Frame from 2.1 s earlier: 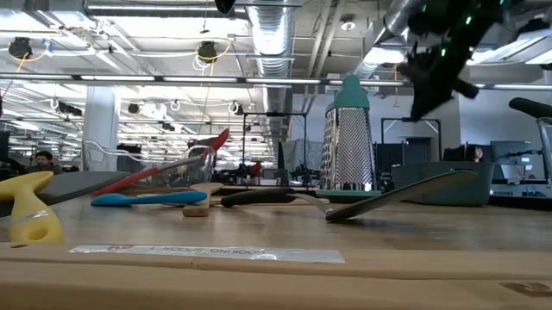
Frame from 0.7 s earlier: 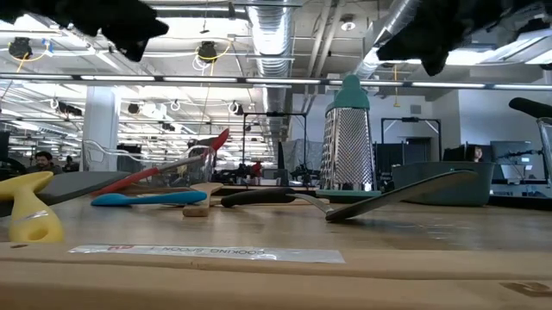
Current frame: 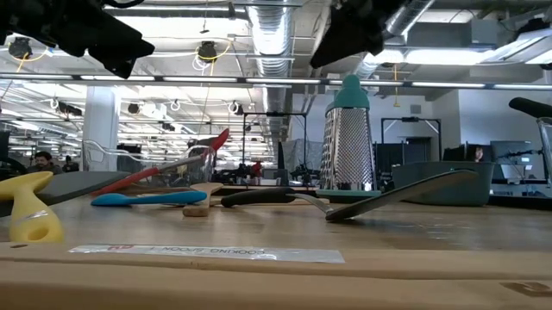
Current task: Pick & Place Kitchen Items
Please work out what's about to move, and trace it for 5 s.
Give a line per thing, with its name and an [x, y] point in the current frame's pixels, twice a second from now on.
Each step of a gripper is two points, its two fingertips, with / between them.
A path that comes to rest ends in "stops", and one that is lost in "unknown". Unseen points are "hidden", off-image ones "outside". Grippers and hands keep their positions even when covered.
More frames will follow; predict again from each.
metal spatula with black handle: [352, 197] [352, 197] [352, 197] [352, 197] [351, 196] [349, 195] [352, 191] [347, 105] [412, 26] [433, 17] [453, 8]
robot's right gripper: [311, 66]/[311, 66] [273, 63]/[273, 63] [289, 142]/[289, 142] [293, 163]/[300, 166] [286, 169]/[307, 175] [289, 216]/[307, 216] [300, 211]/[306, 211] [293, 125]/[299, 128] [352, 42]/[358, 45] [415, 18]/[421, 22] [417, 11]/[424, 15]

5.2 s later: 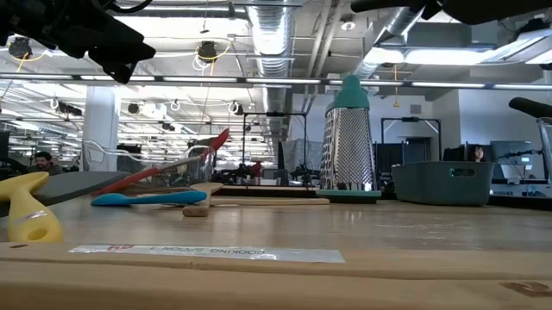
metal spatula with black handle: [461, 4] [457, 8] [447, 12] [451, 11] [478, 14] [528, 51] [528, 47] [528, 59] [528, 92] [528, 102] [530, 102]
robot's right gripper: [413, 14]/[420, 18] [404, 23]/[411, 26] [388, 28]/[395, 30] [390, 29]/[397, 31] [436, 17]/[443, 21] [509, 65]/[519, 66] outside outside outside outside outside

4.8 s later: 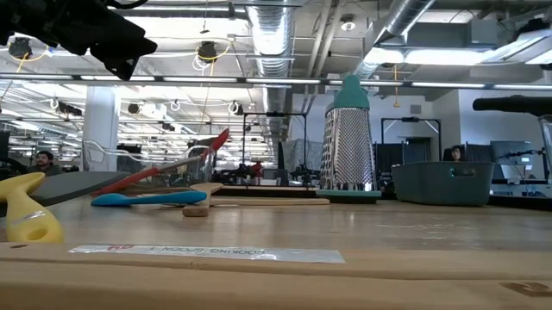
robot's left gripper: [155, 45]/[145, 34] [155, 45]/[146, 34] [155, 45]/[146, 34] [155, 45]/[145, 34] [155, 45]/[145, 34] [155, 45]/[146, 35] [156, 42]/[146, 32] [158, 33]/[148, 22] [162, 17]/[152, 3] [187, 7]/outside [181, 16]/[177, 12]
robot's right gripper: outside outside outside [515, 26]/[515, 38] outside [305, 6]/[312, 18] [265, 73]/[274, 80] [259, 68]/[268, 76] [260, 72]/[268, 77] [277, 69]/[284, 73] [306, 84]/[312, 85]

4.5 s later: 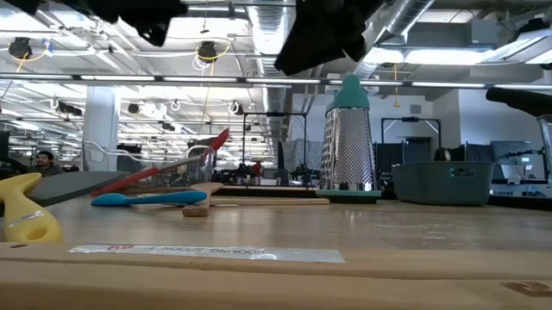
yellow plastic knife: [24, 209] [24, 209] [24, 209] [24, 209] [24, 209] [24, 209] [24, 209] [24, 209] [24, 209] [22, 212] [16, 218]
robot's left gripper: [187, 7]/outside [181, 16]/[177, 12] [179, 13]/[175, 9] [181, 15]/[179, 13] [175, 41]/[174, 40] [172, 69]/[170, 69] [114, 62]/[111, 61] [74, 127]/[45, 122] [60, 147]/outside [21, 226]/outside [6, 226]/outside
robot's right gripper: [277, 69]/[284, 73] [306, 84]/[312, 85] [323, 61]/[324, 64] outside/[353, 1] outside/[345, 4] [348, 2]/[343, 9] [348, 6]/[343, 13] stops

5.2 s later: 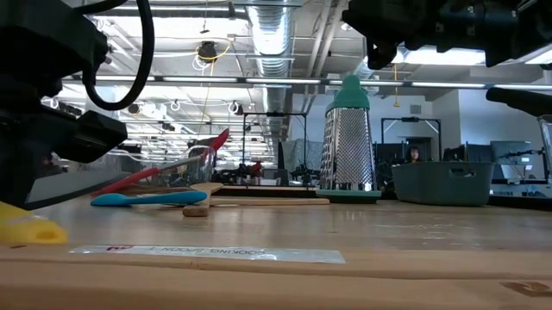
yellow plastic knife: [14, 220] [64, 161] [114, 102] [164, 43] [159, 75] [145, 116] [140, 136] [143, 151] [147, 167] [152, 183] [152, 183]
robot's left gripper: outside outside [137, 5]/[136, 4] [179, 45]/[179, 45] [173, 80]/[173, 80] [160, 119]/[160, 119] [153, 133]/[153, 134] [152, 158]/[152, 158] [152, 161]/[153, 161] [148, 158]/[154, 160] [161, 139]/[164, 139]

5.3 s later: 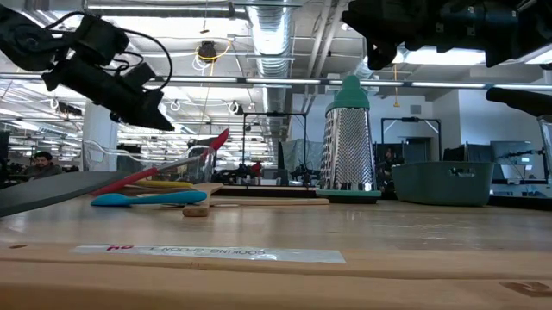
robot's left gripper: [172, 128]/[173, 128] [179, 132]/[179, 132] [180, 123]/[180, 123] [207, 41]/[207, 41] [187, 49]/[187, 49] [58, 100]/[58, 100] outside outside outside outside outside
robot's right gripper: [347, 9]/[343, 16] [348, 9]/[343, 16] [348, 9]/[343, 16] [347, 9]/[342, 16] [348, 9]/[343, 16] [347, 9]/[343, 16] [348, 11]/[343, 18] [348, 11]/[343, 18] [348, 13]/[343, 19] [342, 22]/[338, 28] [342, 22]/[338, 28]

